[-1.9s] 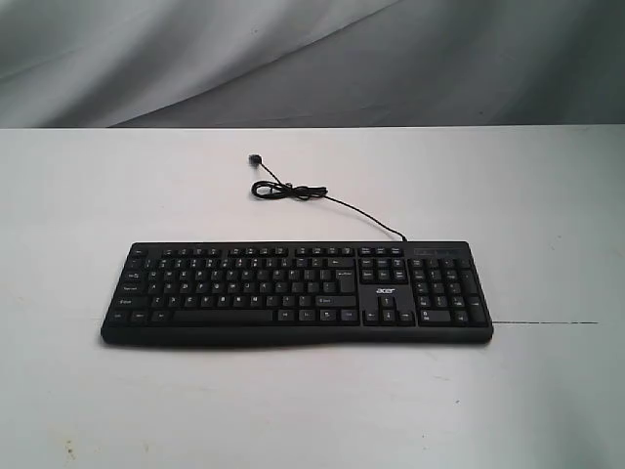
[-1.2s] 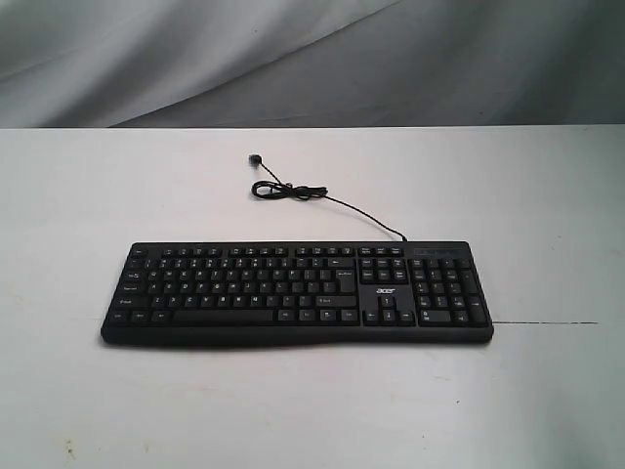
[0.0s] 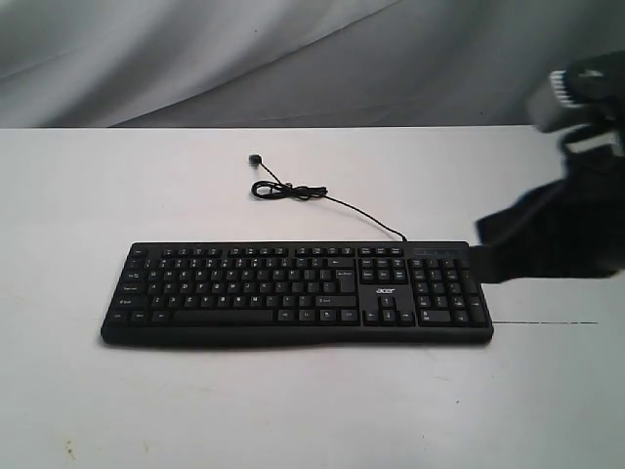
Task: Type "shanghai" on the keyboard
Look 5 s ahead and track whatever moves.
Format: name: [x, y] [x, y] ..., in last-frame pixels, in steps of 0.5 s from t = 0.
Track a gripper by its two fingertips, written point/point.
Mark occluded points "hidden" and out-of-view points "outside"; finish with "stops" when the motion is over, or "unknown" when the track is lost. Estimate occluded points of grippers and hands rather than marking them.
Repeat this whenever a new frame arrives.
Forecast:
robot's right gripper: [481, 235]/[481, 235] [239, 221]/[239, 221] [163, 262]/[163, 262] [150, 275]/[150, 275] [156, 273]/[156, 273] [156, 282]/[156, 282] [161, 282]/[161, 282] [163, 288]/[163, 288] [226, 266]/[226, 266] [232, 282]/[232, 282] [231, 285]/[231, 285]

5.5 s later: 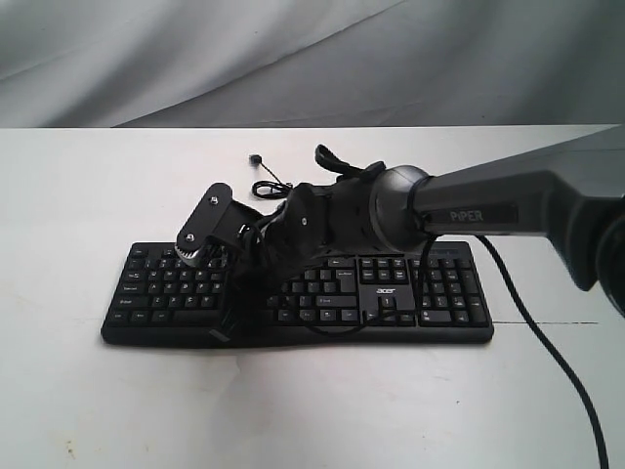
robot's right gripper: [230, 287]/[230, 287] [219, 268]/[219, 268] [138, 253]/[138, 253] [144, 284]/[144, 284] [143, 280]/[143, 280] [147, 288]/[147, 288] [218, 270]/[218, 270] [236, 296]/[236, 296] [236, 300]/[236, 300] [236, 301]/[236, 301] [206, 255]/[206, 255]

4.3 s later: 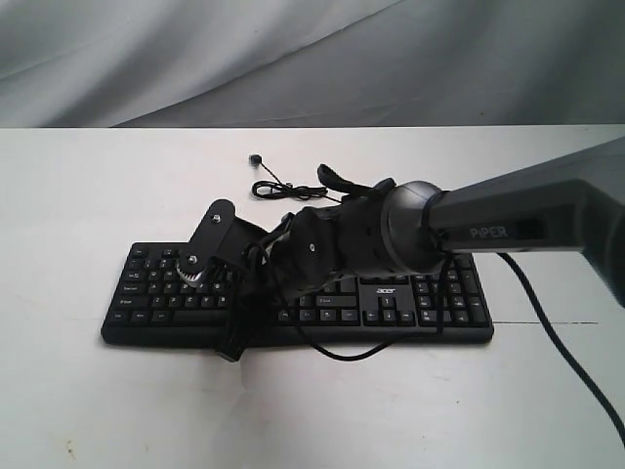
robot's right gripper: [236, 301]/[236, 301] [226, 275]/[226, 275] [209, 276]/[209, 276] [210, 280]/[210, 280] [213, 289]/[213, 289] [211, 271]/[211, 271] [230, 282]/[230, 282] [229, 275]/[229, 275] [228, 286]/[228, 286] [214, 263]/[214, 263] [144, 248]/[144, 248]

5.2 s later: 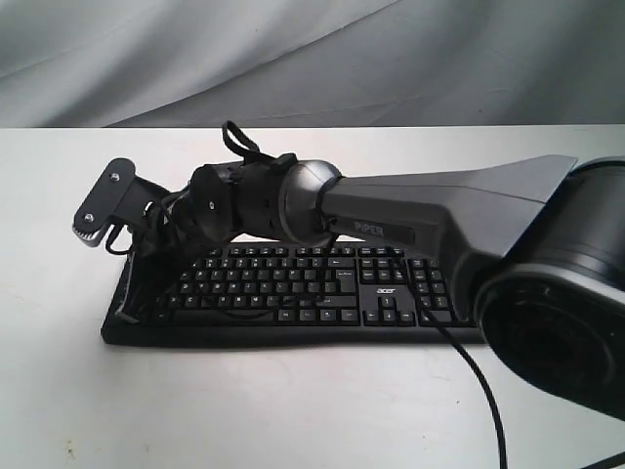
robot's right gripper: [138, 262]/[138, 262] [146, 285]/[146, 285] [146, 287]/[146, 287] [146, 262]/[146, 262] [236, 237]/[236, 237] [255, 258]/[255, 258] [257, 265]/[257, 265] [258, 268]/[258, 268] [259, 231]/[259, 231] [406, 231]/[406, 231] [506, 245]/[506, 245]

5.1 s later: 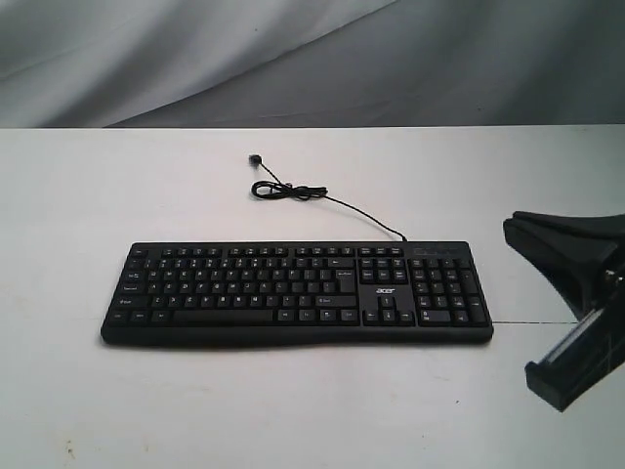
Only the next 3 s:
robot's right gripper: [514, 228]/[514, 228] outside outside outside outside outside outside

